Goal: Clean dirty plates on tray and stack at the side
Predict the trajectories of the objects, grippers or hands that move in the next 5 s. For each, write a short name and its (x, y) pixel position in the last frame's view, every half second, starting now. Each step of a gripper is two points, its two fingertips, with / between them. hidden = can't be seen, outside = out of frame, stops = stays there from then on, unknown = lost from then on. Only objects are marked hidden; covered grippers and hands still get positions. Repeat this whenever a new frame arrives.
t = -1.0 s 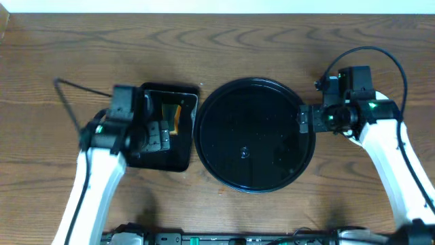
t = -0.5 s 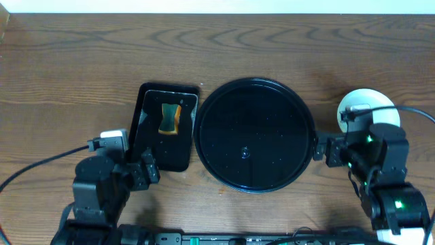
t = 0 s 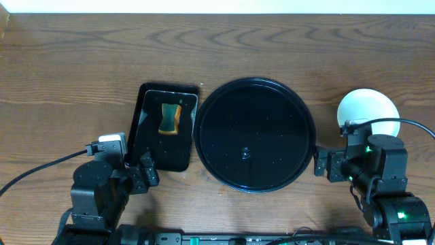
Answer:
robot's left gripper: (116, 153)/(152, 150) (116, 153)/(152, 150) (116, 153)/(153, 151) (116, 153)/(153, 151) (116, 153)/(153, 151) (116, 153)/(153, 151) (114, 155)/(151, 151) (111, 151)/(146, 145) (112, 136)/(146, 132) (117, 141)/(151, 138) (117, 141)/(151, 138)
robot's right gripper: (314, 147)/(352, 144) (316, 144)/(354, 140) (323, 131)/(364, 126) (316, 138)/(355, 134) (314, 141)/(352, 137) stops

